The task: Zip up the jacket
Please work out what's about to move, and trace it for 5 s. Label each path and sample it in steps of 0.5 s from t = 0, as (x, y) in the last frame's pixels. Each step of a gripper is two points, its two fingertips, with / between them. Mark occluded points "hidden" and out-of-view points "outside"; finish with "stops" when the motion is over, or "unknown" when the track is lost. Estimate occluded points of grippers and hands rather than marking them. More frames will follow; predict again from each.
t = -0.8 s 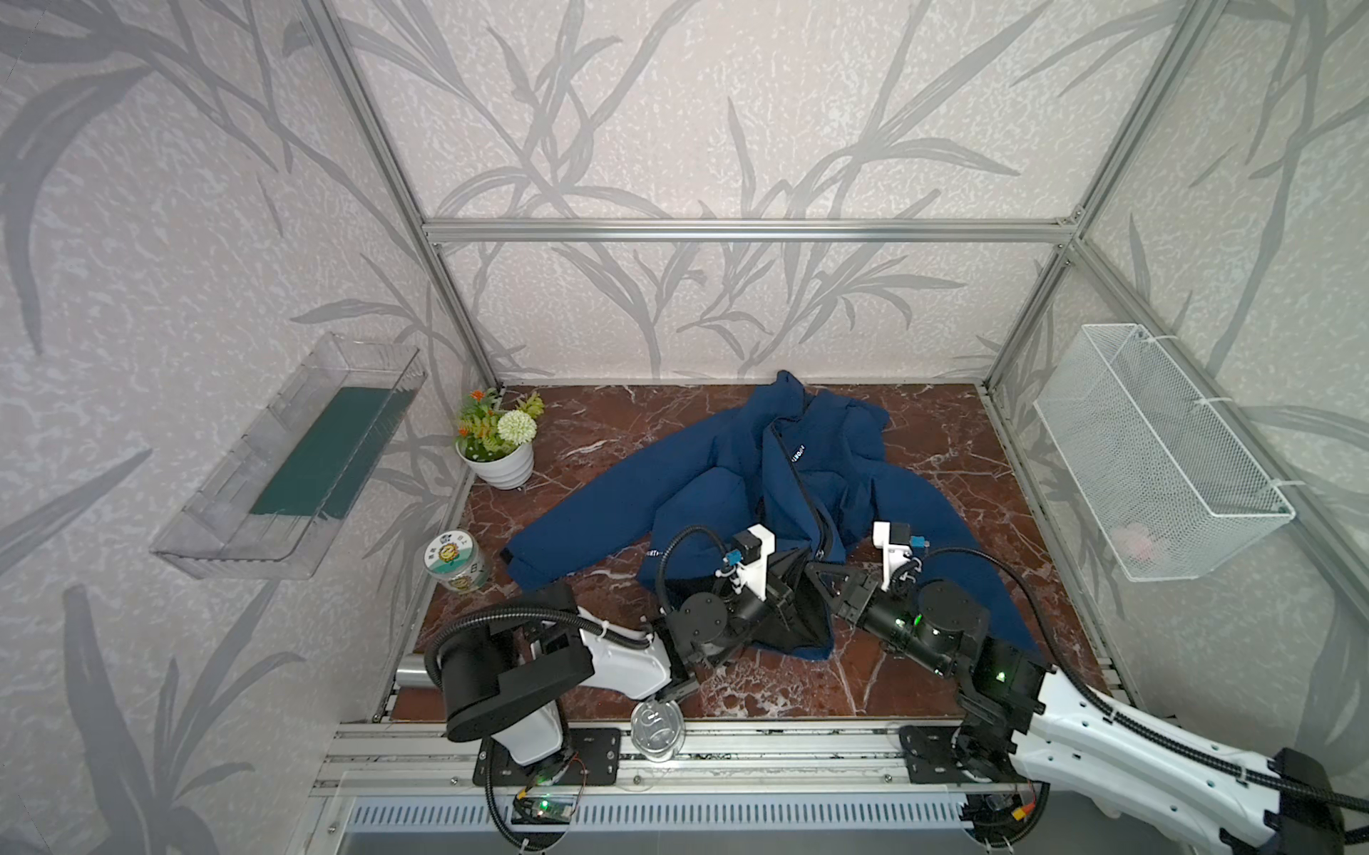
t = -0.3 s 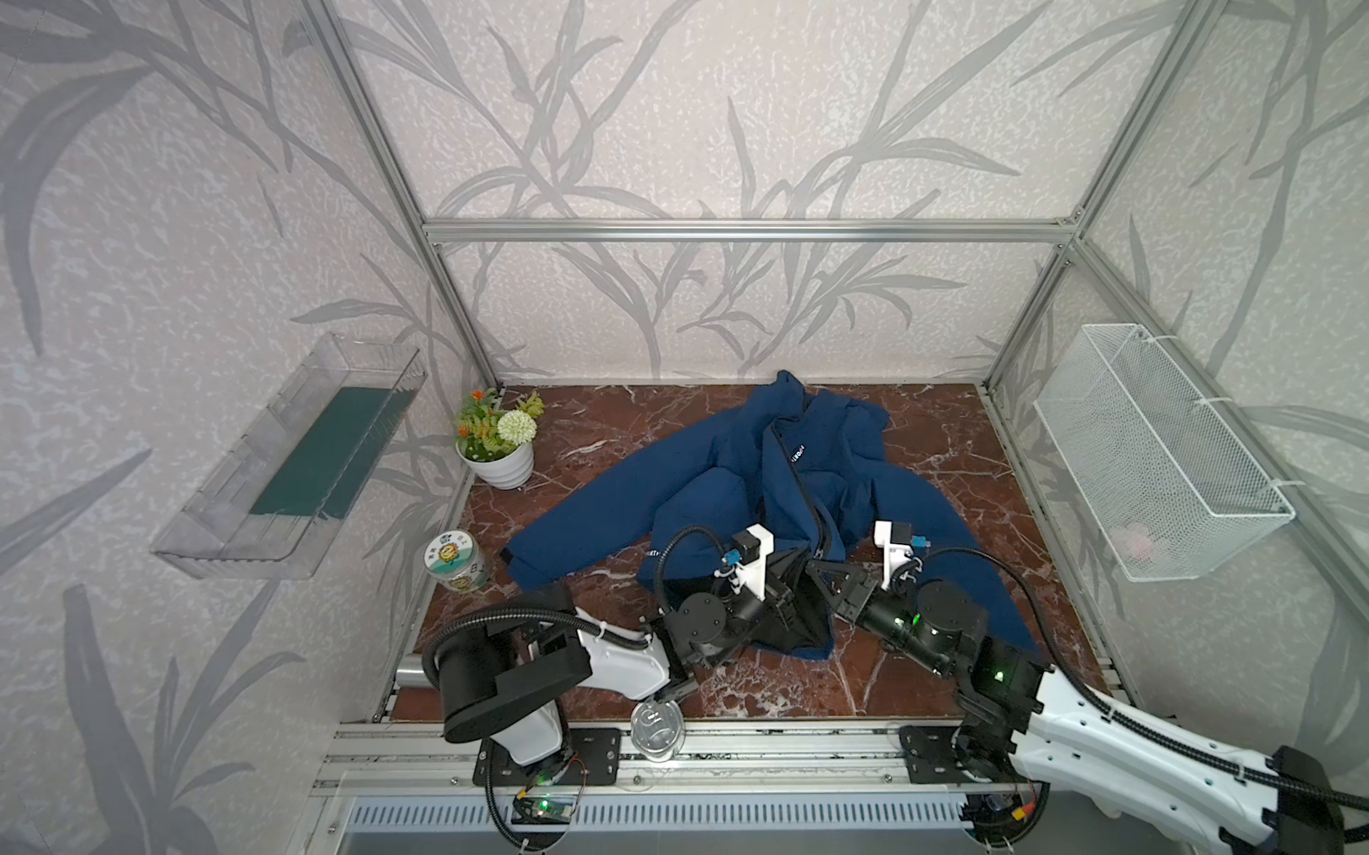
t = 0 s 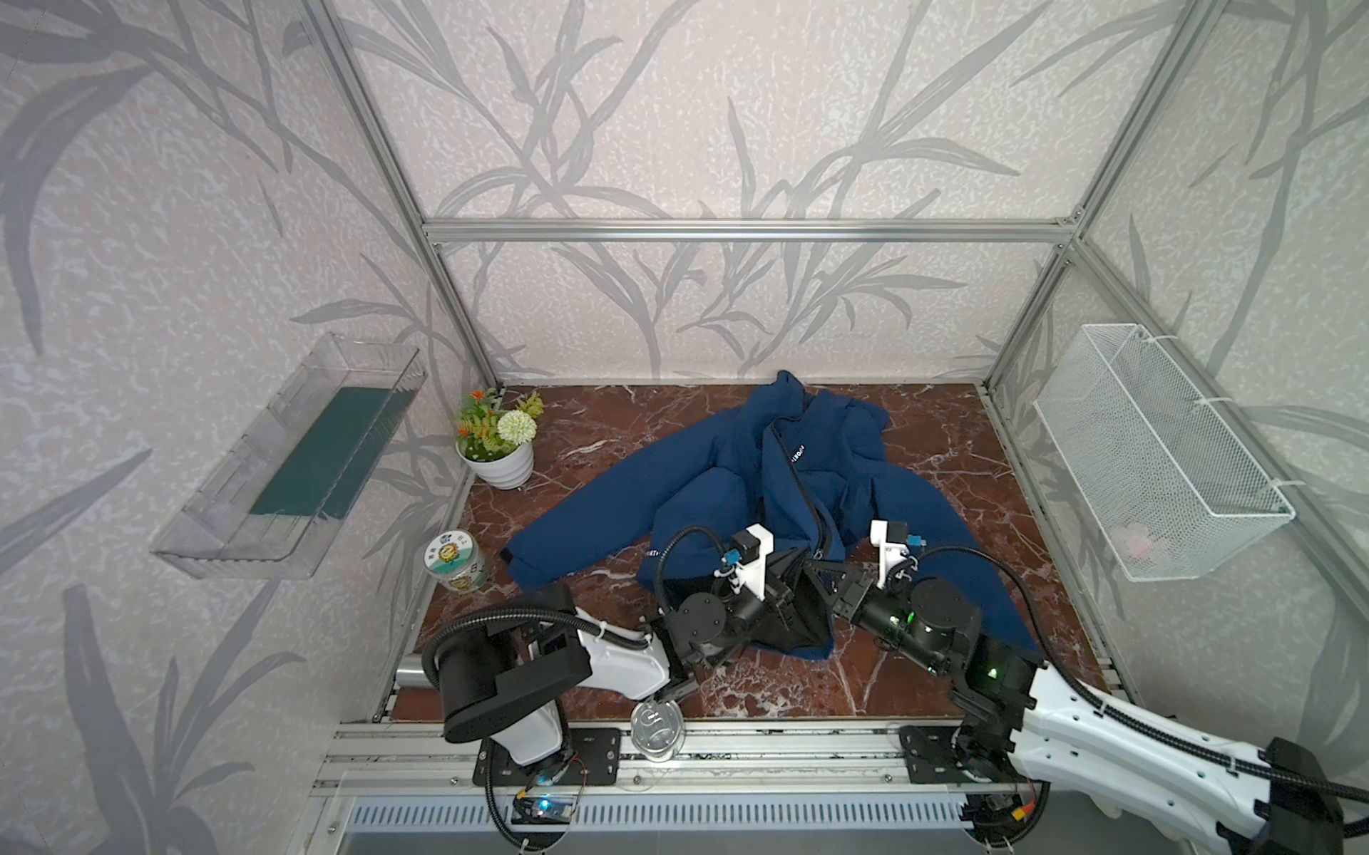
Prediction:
blue jacket: (770, 504) (770, 504) (770, 504) (770, 504) (770, 509) (777, 512) (774, 489) (772, 458) (782, 416) (787, 396) (789, 409)
left gripper: (800, 556)/(806, 562) (798, 556)/(804, 562) (796, 556)/(802, 562) (788, 559)/(794, 565) (767, 557)/(774, 564) (722, 551)/(728, 558) (681, 544)/(687, 549) (652, 546)/(659, 551) (638, 549)/(645, 554) (630, 548)/(637, 552) (619, 552)/(625, 557)
right gripper: (809, 566)/(813, 560) (809, 566)/(813, 560) (806, 564)/(811, 558) (808, 557)/(812, 550) (813, 518)/(817, 511) (814, 435)/(818, 429) (800, 353)/(804, 346) (804, 294)/(808, 288) (829, 228)/(833, 222) (835, 198)/(839, 192) (872, 186)/(876, 180)

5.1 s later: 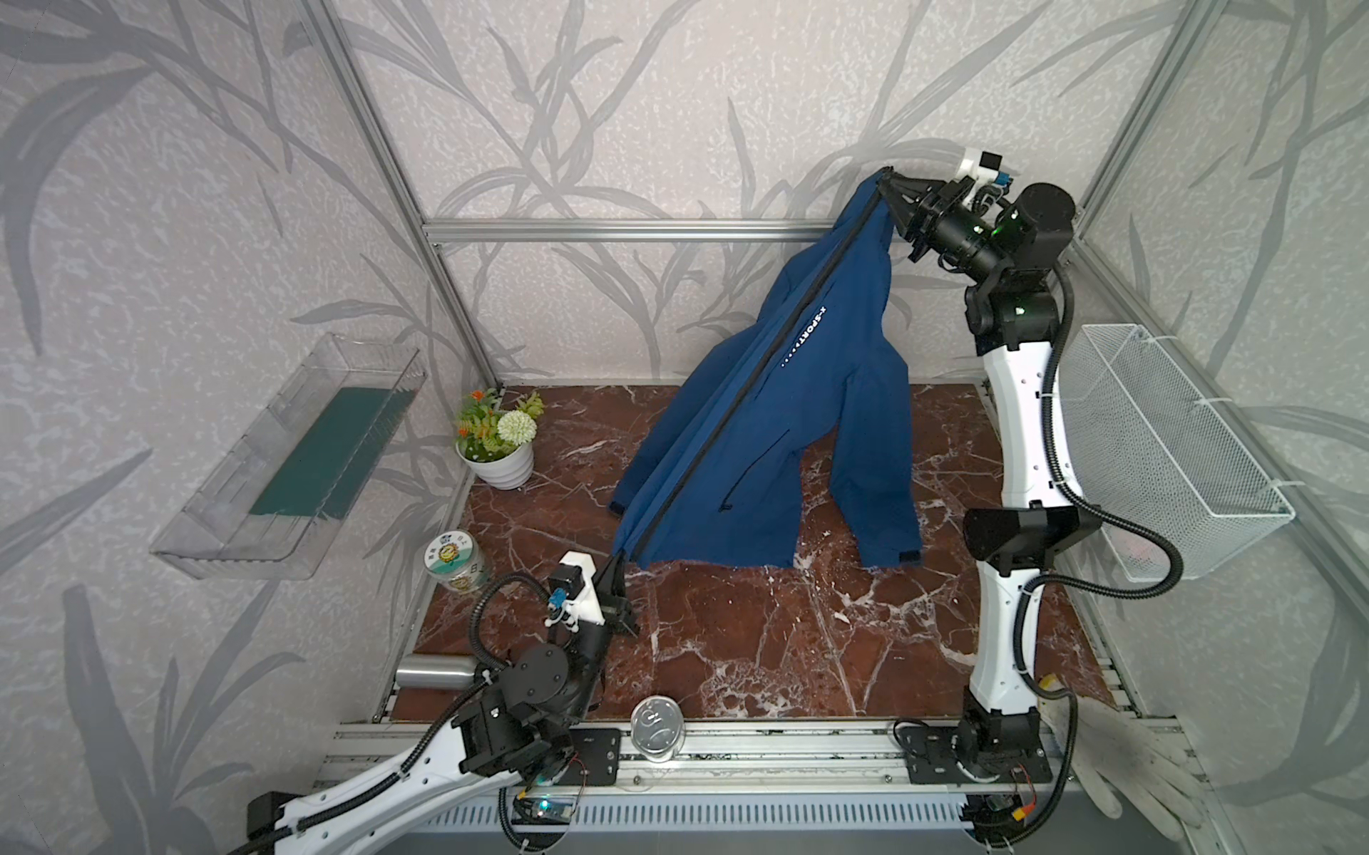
blue jacket: (789, 413) (800, 417) (779, 468) (775, 487) stops
left gripper: (616, 554)/(622, 558) (616, 541)/(622, 545) (599, 509)/(605, 515) (593, 514)/(600, 520) (600, 539)/(605, 547) (604, 544)/(608, 557) (607, 530)/(609, 558) (604, 509)/(606, 537) stops
right gripper: (881, 184)/(886, 177) (896, 201)/(901, 195) (936, 350)/(940, 343) (943, 442)/(949, 437) (943, 525)/(950, 523) (949, 551)/(960, 547) (960, 542)/(982, 532) (926, 535)/(938, 518) (896, 532)/(901, 509) (881, 539)/(886, 513) (879, 528)/(883, 502)

